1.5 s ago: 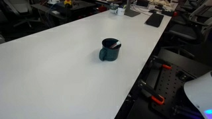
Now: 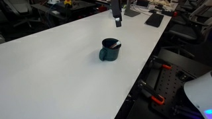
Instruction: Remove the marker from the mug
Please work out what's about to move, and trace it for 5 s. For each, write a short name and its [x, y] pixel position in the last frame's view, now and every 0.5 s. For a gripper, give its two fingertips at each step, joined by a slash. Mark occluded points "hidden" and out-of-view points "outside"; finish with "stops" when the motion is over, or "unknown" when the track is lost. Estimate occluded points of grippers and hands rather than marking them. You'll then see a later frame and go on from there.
gripper: [119, 22]/[119, 26] [117, 25]/[116, 30] [116, 28]/[114, 33] [111, 36]/[109, 42] [110, 41]/[108, 46] [110, 39]/[107, 45] [109, 34]/[104, 41] [113, 42]/[109, 48] [117, 41]/[113, 46] [119, 41]/[116, 45] [120, 42]/[117, 46]

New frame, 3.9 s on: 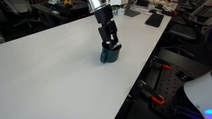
white marker with orange cap: [113, 48] [113, 48] [113, 48] [113, 48] [113, 48] [113, 48] [114, 49] [115, 48] [115, 45] [117, 38] [117, 31]
gripper: [116, 41]/[112, 47] [118, 41]/[116, 45] [120, 42]/[117, 46] [119, 41]/[116, 45] [115, 42]/[113, 45] [115, 45]/[113, 48] [115, 47]/[114, 48] [116, 46]/[115, 47] [117, 42]/[116, 43] [119, 35]/[118, 36] [123, 27]/[122, 28]

